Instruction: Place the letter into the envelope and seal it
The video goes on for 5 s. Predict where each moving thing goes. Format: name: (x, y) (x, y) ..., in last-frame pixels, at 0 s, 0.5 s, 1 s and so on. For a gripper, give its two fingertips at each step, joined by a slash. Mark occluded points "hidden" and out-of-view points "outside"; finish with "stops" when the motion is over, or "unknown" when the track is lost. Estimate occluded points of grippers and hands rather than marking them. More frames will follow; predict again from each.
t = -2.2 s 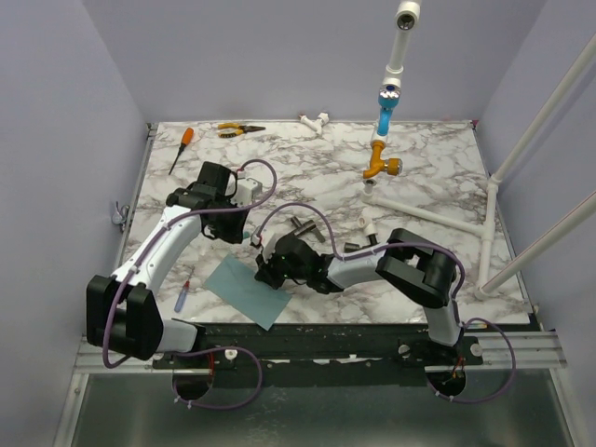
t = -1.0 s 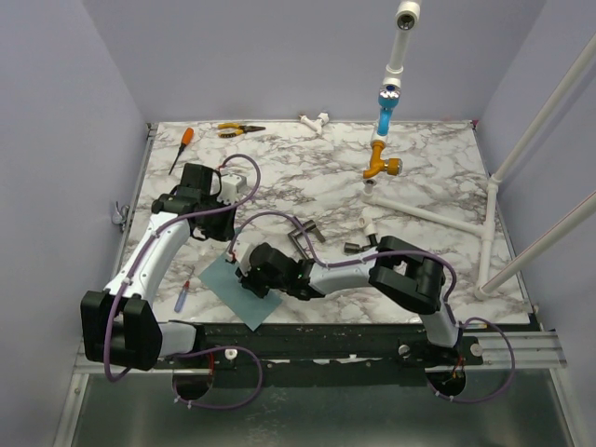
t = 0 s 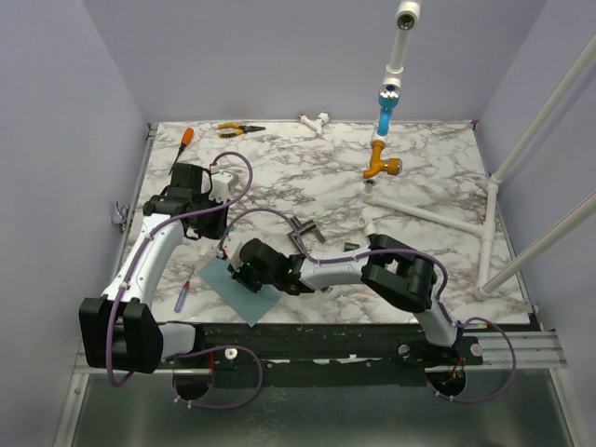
green and white glue stick: (225, 228) (223, 227) (221, 226) (221, 224) (219, 223) (215, 211) (225, 210) (240, 235) (249, 257) (253, 257) (257, 255)
robot's left gripper: (223, 232)/(226, 233) (221, 230)/(223, 231) (219, 230)/(222, 231) (219, 229)/(221, 230) (219, 228)/(222, 229) (215, 222)/(218, 223) (219, 207)/(222, 208) (236, 240)/(238, 242) (245, 262)/(246, 265) (247, 260)/(249, 262) (244, 251)/(251, 264)
robot's right gripper: (239, 279)/(239, 279) (237, 277)/(237, 276) (235, 282)/(235, 281) (235, 279)/(235, 279) (239, 282)/(239, 282) (240, 281)/(240, 281) (220, 268)/(230, 238) (253, 265)/(261, 224) (260, 265)/(263, 229) (256, 265)/(255, 244) (258, 261)/(258, 257)

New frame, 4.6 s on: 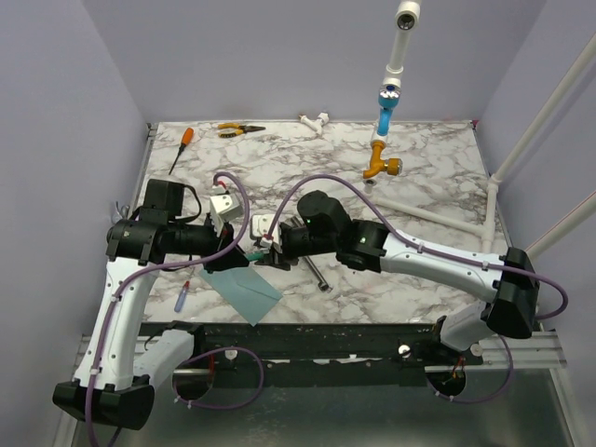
green and white glue stick: (254, 256) (257, 255) (251, 247) (244, 241) (238, 244) (234, 249) (231, 254) (229, 259) (228, 264) hidden (246, 261)
robot's left gripper: (248, 259)/(249, 261) (241, 245)/(251, 263) (230, 236)/(237, 266) (230, 247)/(225, 262) (222, 240)/(219, 242) (224, 234)/(220, 238) (222, 234)/(221, 235) (218, 242)/(217, 243) (212, 261)/(211, 266) (226, 267)/(226, 273) (236, 268)/(237, 272)
robot's right gripper: (254, 264)/(254, 247) (260, 260)/(260, 255) (257, 256)/(258, 250) (247, 253)/(248, 247) (244, 256)/(245, 251) (238, 262)/(239, 258) (237, 264)/(237, 260) (234, 265)/(235, 260) (230, 273)/(230, 266) (241, 267)/(240, 260) (250, 258)/(250, 251)

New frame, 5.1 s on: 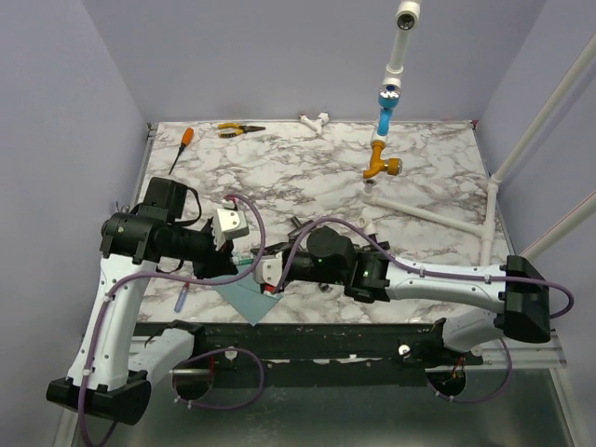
green and white glue stick: (246, 261) (254, 251) (251, 222) (232, 236) (223, 240) (219, 243) (218, 246) (219, 250) (219, 259) (221, 258) hidden
robot's left gripper: (238, 267)/(239, 271) (246, 262)/(247, 265) (222, 250)/(228, 273) (205, 231)/(206, 247) (208, 234)/(205, 240) (207, 235)/(206, 237) (207, 234)/(206, 236) (209, 237)/(208, 238) (209, 250)/(208, 253) (214, 261)/(214, 266) (224, 258)/(230, 287)
robot's right gripper: (251, 256)/(251, 249) (257, 247)/(258, 241) (254, 230)/(256, 224) (236, 250)/(237, 245) (226, 254)/(227, 249) (221, 257)/(222, 252) (221, 261)/(222, 257) (223, 263)/(224, 258) (225, 265)/(226, 259) (229, 264)/(229, 258) (241, 261)/(242, 255)

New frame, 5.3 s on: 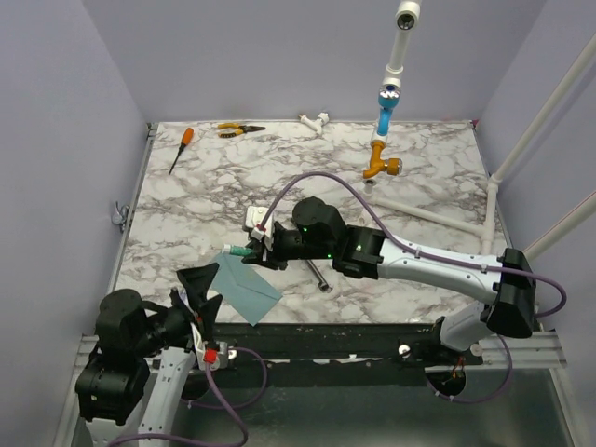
green and white glue stick: (238, 250) (230, 257) (225, 259) (220, 254) (237, 249) (250, 259) (248, 259) (246, 257) (246, 256) (249, 261) (253, 268)
small translucent glue cap: hidden hidden hidden hidden hidden hidden hidden hidden hidden (310, 247) (296, 255)
robot's left gripper: (220, 266)/(223, 294) (220, 250)/(215, 258) (218, 250)/(217, 251) (213, 247)/(213, 249) (233, 250)/(235, 253) (256, 261)/(258, 265) (252, 259)/(253, 263) (249, 256)/(251, 260) (248, 256)/(250, 259) (250, 259)/(252, 262) (260, 271)/(261, 275)
robot's right gripper: (242, 258)/(243, 252) (232, 267)/(233, 261) (226, 270)/(226, 265) (225, 271)/(236, 237) (274, 222)/(304, 202) (313, 249)/(342, 237) (325, 267)/(344, 259) (327, 268)/(343, 261) (331, 266)/(335, 264) (315, 248)/(319, 245) (298, 259)/(298, 254)

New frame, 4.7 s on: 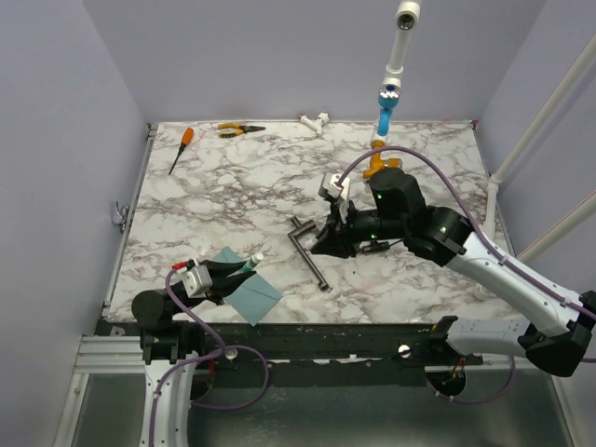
green and white glue stick: (250, 264) (255, 271) stops
small translucent glue cap: (310, 247) (286, 261) (272, 266) (271, 262) (270, 265) (268, 268) (264, 272) (262, 273) (261, 273) hidden hidden
robot's left gripper: (253, 263)/(255, 267) (261, 273)/(263, 277) (262, 274)/(263, 278) (262, 274)/(263, 278) (262, 274)/(263, 278) (262, 274)/(263, 278) (263, 278)/(264, 281) (263, 278)/(264, 282) (262, 274)/(263, 278) stops
robot's right gripper: (311, 248)/(313, 243) (286, 266)/(286, 260) (273, 268)/(273, 263) (273, 266)/(273, 260) (272, 269)/(272, 263) (271, 272)/(271, 266) (266, 275)/(266, 270) (264, 274)/(264, 269) (264, 293)/(266, 256) (258, 281)/(261, 254) (256, 275)/(257, 263)

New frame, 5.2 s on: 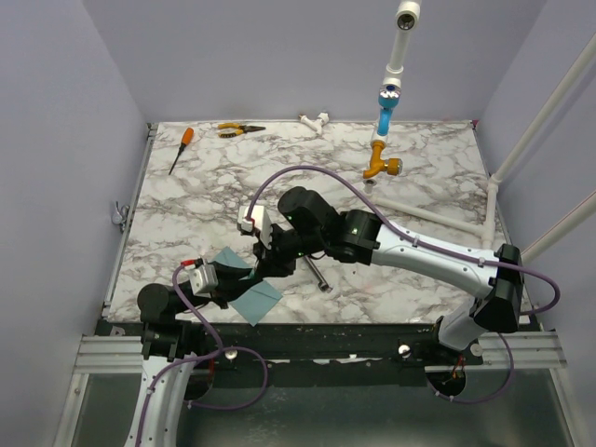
green and white glue stick: (254, 272) (257, 263) hidden hidden hidden hidden (268, 229) stops
robot's left gripper: (261, 272)/(262, 276) (251, 249)/(266, 284) (217, 227)/(247, 247) (204, 224)/(237, 239) stops
robot's right gripper: (255, 272)/(256, 267) (257, 262)/(259, 256) (264, 236)/(268, 232) (266, 234)/(270, 230) (261, 235)/(275, 224) (256, 240)/(279, 221) (250, 224)/(275, 203) (276, 231)/(299, 206) (315, 245)/(339, 221) (358, 222)/(389, 213) (392, 215)/(424, 217)

